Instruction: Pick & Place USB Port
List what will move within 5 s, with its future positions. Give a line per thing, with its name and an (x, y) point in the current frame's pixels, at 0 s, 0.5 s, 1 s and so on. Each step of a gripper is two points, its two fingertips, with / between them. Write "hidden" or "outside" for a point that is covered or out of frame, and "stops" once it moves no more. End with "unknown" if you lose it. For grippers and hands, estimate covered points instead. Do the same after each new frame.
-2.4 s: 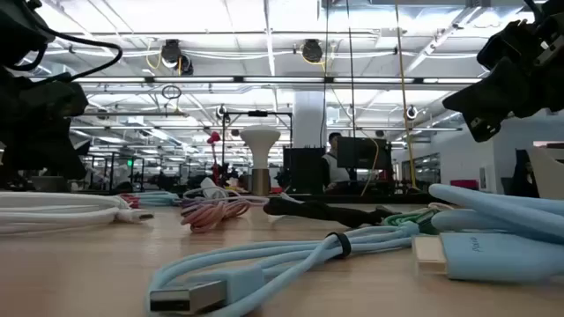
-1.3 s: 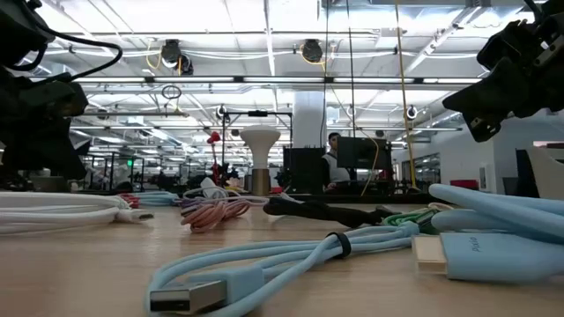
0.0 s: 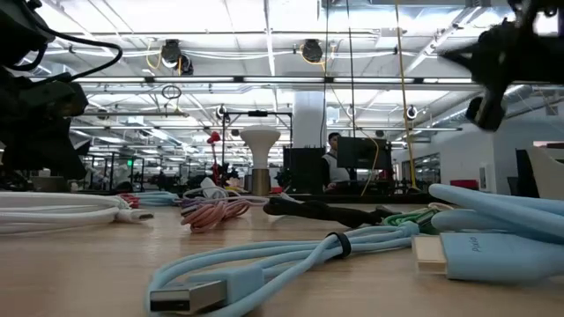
robot's left gripper: (85, 178)/(87, 176) (86, 178)/(87, 176) (113, 155)/(115, 152) outside outside (144, 22)/(145, 22) (139, 64)/(140, 64) (104, 139)/(105, 138) (154, 96)/(156, 94) (123, 142)/(134, 133) (106, 161)/(123, 153)
robot's right gripper: (441, 73)/(441, 73) outside outside outside outside outside outside (371, 20)/(371, 20) (347, 35)/(347, 35) (313, 72)/(317, 76) (315, 59)/(320, 66)

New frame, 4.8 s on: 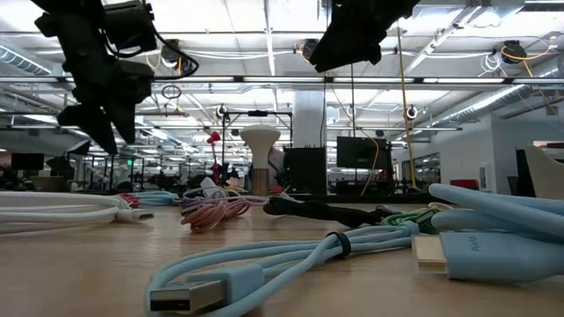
red coiled cable: (119, 202) (119, 202) (117, 202) (133, 184) (188, 85) (239, 15) (254, 8) (244, 7) (230, 3) (226, 1) (237, 0)
robot's left gripper: (118, 155)/(134, 145) (91, 177)/(109, 173) (105, 208)/(127, 205) (130, 203)/(132, 202) (215, 51)/(216, 49) (243, 10)/(243, 8) (268, 1)/outside outside outside outside outside
robot's right gripper: (314, 59)/(320, 67) (315, 60)/(320, 67) (316, 57)/(321, 65) (315, 55)/(320, 63) outside/(285, 4) outside/(266, 6) outside outside outside stops

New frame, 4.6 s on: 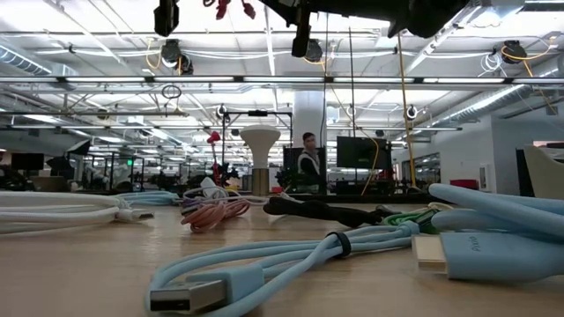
red coiled cable: (227, 1) (240, 0) (249, 0) (250, 0) (286, 1) (323, 3) hidden hidden hidden hidden hidden
robot's left gripper: outside outside outside outside outside (179, 11)/outside (186, 29)/(188, 9) (186, 28)/(188, 9) (186, 28)/(188, 8) (188, 35)/(190, 15) (198, 46)/(201, 25)
robot's right gripper: outside outside outside outside outside (388, 28)/(389, 31) outside outside outside (450, 37)/(462, 52) (444, 108)/(432, 107)

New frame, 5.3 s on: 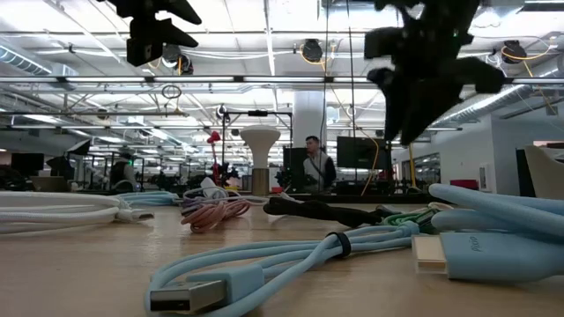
beige coiled cable: (428, 210) (428, 210) (428, 210) (428, 210) (416, 203) (392, 158) (490, 78) hidden hidden hidden hidden
black coiled cable: (327, 212) (327, 212) (327, 212) (327, 212) (321, 212) (299, 210) stops
robot's left gripper: (198, 44)/(201, 23) (196, 41)/(199, 20) (197, 42)/(200, 21) (197, 43)/(201, 23) (199, 40)/(203, 19) (201, 41)/(204, 21) (201, 42)/(204, 23) (205, 48)/(207, 29) (205, 47)/(207, 28) (204, 48)/(207, 29) (210, 40)/(212, 21)
robot's right gripper: (406, 138)/(394, 135) (437, 174)/(420, 170) (437, 196)/(421, 190) (430, 201)/(414, 195) (440, 216)/(430, 212) (354, 140)/(354, 140) (478, 27)/(478, 27) outside outside outside (452, 28)/(459, 36)

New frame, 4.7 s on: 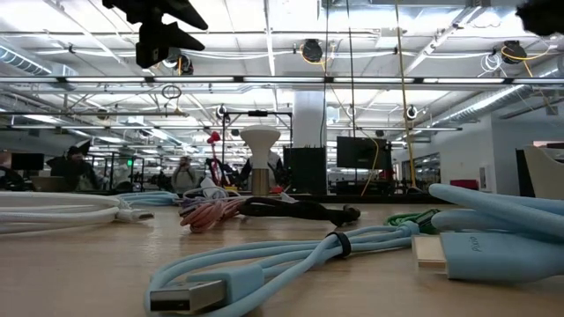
black coiled cable: (299, 210) (299, 210) (299, 210) (299, 210) (299, 210) (299, 210) (311, 206) (358, 170) (494, 55) hidden hidden
robot's left gripper: (205, 48)/(207, 29) (213, 37)/(216, 17) (199, 75)/(204, 56) (201, 69)/(207, 49) (202, 69)/(208, 50) (190, 74)/(195, 55) (188, 75)/(194, 56) (189, 74)/(194, 55) (199, 64)/(207, 44) (229, 33)/(238, 7) (277, 28)/outside
robot's right gripper: outside outside (344, 87)/(348, 96) (353, 121)/(348, 130) (341, 174)/(335, 175) (339, 172)/(329, 175) (322, 217)/(310, 218) (350, 177)/(349, 177) (550, 17)/(548, 19) outside outside

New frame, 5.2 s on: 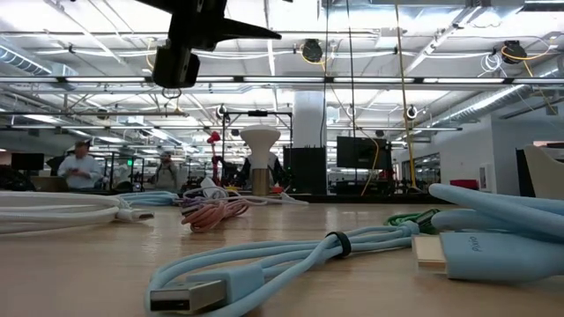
robot's left gripper: (279, 31)/outside (283, 22)/outside (281, 20)/outside (280, 21)/outside (280, 21)/outside (281, 21)/outside outside outside outside outside (156, 29)/(162, 8)
robot's right gripper: outside outside outside outside outside outside outside outside outside/(558, 122) (531, 155)/(518, 162) (498, 85)/(486, 103)

